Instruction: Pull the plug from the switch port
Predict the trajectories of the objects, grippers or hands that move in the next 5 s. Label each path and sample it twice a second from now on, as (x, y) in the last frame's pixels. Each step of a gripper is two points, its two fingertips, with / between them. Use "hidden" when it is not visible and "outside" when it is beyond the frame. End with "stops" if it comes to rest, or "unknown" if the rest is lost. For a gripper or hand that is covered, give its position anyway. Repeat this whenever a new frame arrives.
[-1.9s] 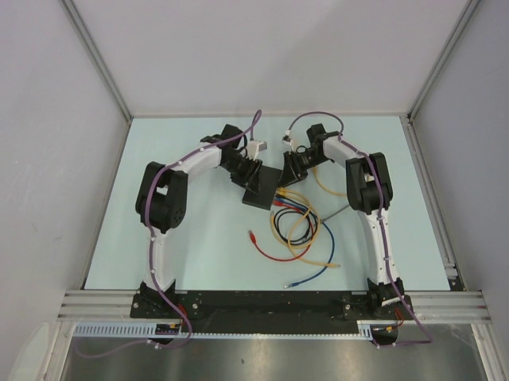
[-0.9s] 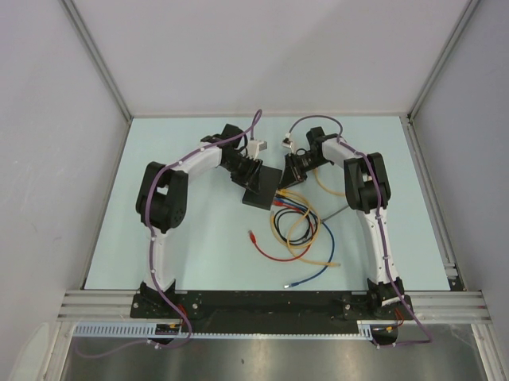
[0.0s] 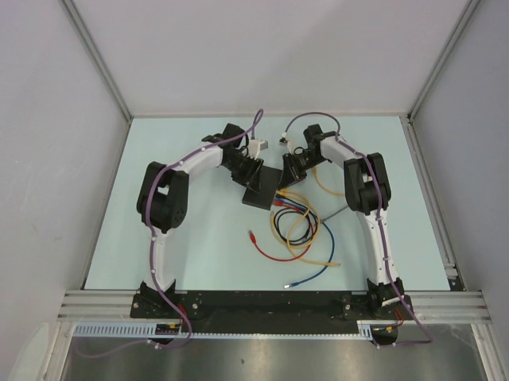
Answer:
yellow ethernet cable: (307, 228) (307, 228) (309, 230) (312, 232) (313, 232) (313, 232) (301, 209) (292, 169) (336, 143) (337, 153) (336, 156)
robot's right gripper: (280, 189)/(281, 189) (280, 189)/(281, 189) (282, 189)/(283, 188) (293, 179)/(299, 177) (310, 204)/(309, 191) (307, 223)/(303, 215) (297, 189)/(297, 189) (300, 151)/(300, 151) (348, 130)/(348, 130) (350, 145)/(350, 145) (341, 153)/(355, 152)

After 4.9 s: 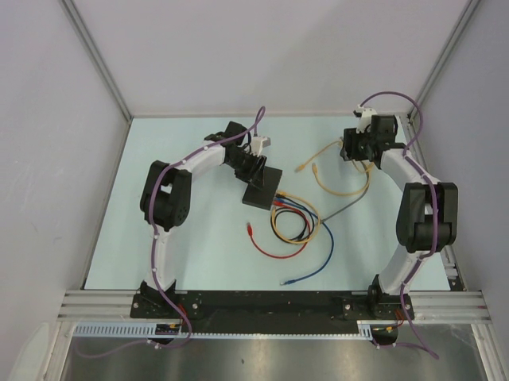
robot's left gripper: (257, 186)/(263, 188) (255, 185)/(262, 188) (233, 191)/(233, 191) (242, 199)/(242, 199) (240, 200)/(240, 200) (250, 169)/(250, 169) (258, 186)/(258, 186) (257, 192)/(257, 192) stops
robot's right gripper: (342, 154)/(354, 152) (324, 146)/(340, 143) (296, 173)/(296, 173) (280, 176)/(280, 176) (283, 171)/(292, 170) (277, 178)/(283, 176) (280, 187)/(283, 186) (278, 189)/(280, 189) stops

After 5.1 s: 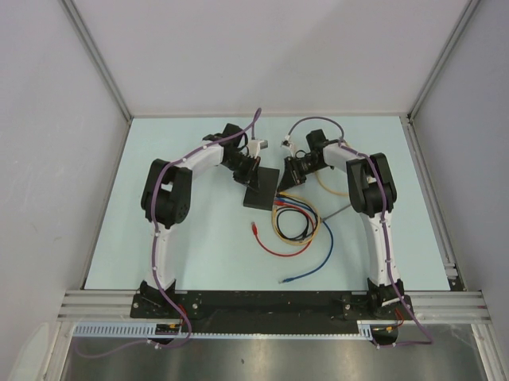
yellow ethernet cable: (296, 218) (294, 220) (293, 222) (293, 222) (293, 222) (293, 222) (292, 215) (294, 193) (326, 175) (351, 161) (355, 160)
robot's left gripper: (259, 190)/(259, 190) (261, 190)/(261, 190) (261, 190)/(261, 190) (262, 189)/(262, 189) (264, 193)/(264, 193) (265, 194)/(265, 194) (265, 194)/(265, 194) (260, 193)/(260, 193) (252, 188)/(252, 188) (250, 186)/(250, 186) (248, 186)/(250, 186)
robot's right gripper: (279, 191)/(279, 191) (295, 189)/(295, 189) (298, 184)/(300, 180) (297, 237)/(296, 234) (294, 249)/(292, 246) (293, 254)/(292, 250) (292, 253)/(292, 253) (290, 210)/(290, 210) (319, 144)/(319, 144) (333, 167)/(333, 167) (313, 171)/(322, 162)

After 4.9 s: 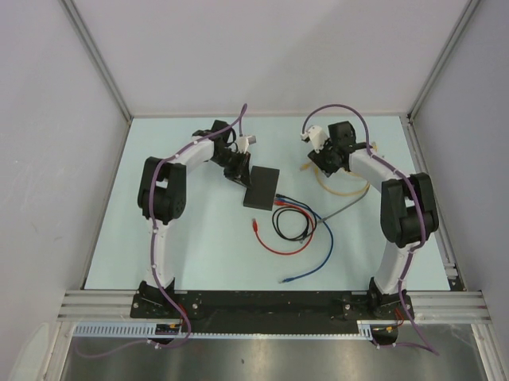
robot's left gripper: (249, 186)/(250, 186) (240, 177)/(243, 177) (243, 179)/(244, 179) (256, 187)/(256, 187) (258, 192)/(258, 192) stops
robot's right gripper: (322, 170)/(329, 163) (287, 166)/(297, 159) (285, 179)/(290, 179) (280, 189)/(284, 189) (279, 192)/(282, 192) (278, 194)/(280, 193) (276, 195)/(278, 194) (276, 196)/(277, 195) (277, 195)/(277, 195) (280, 196)/(281, 196) (284, 196)/(285, 195)

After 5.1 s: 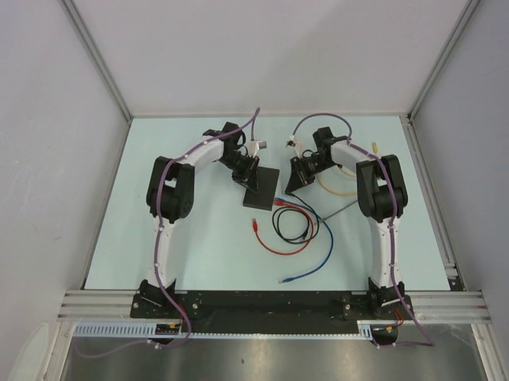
coiled black ethernet cable: (296, 219) (296, 219) (292, 227) (291, 227) (290, 226) (286, 230) (287, 184) (306, 126) (332, 152) (340, 165) (341, 167)
robot's left gripper: (258, 192)/(258, 192) (258, 192)/(258, 192) (258, 192)/(258, 192) (257, 194)/(257, 194) (253, 196)/(253, 196) (253, 196)/(253, 196) (254, 196)/(254, 196) (255, 193)/(255, 193) (254, 193)/(254, 193) (254, 193)/(254, 193) (244, 182)/(245, 182)
robot's right gripper: (287, 192)/(287, 192) (297, 189)/(298, 188) (294, 222)/(294, 216) (281, 219)/(281, 210) (278, 221)/(276, 210) (275, 217)/(275, 217) (279, 168)/(279, 168) (323, 101)/(323, 101) (344, 145)/(344, 145) (349, 150)/(363, 147) (295, 166)/(303, 160)

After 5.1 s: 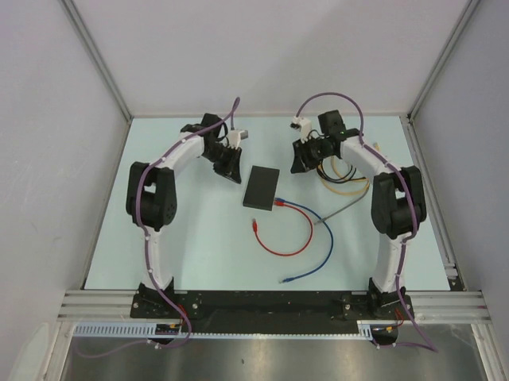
robot's left gripper: (240, 182)/(241, 182) (234, 195)/(234, 195) (240, 192)/(241, 192) (249, 195)/(249, 195) stops
robot's right gripper: (292, 171)/(295, 170) (276, 186)/(276, 186) (279, 184)/(287, 180) (271, 191)/(276, 189) (274, 196)/(277, 195) (273, 195)/(275, 195) (271, 197)/(273, 196) (272, 197)/(272, 197) (273, 197)/(273, 197) (274, 197)/(275, 197) (281, 193)/(281, 193)

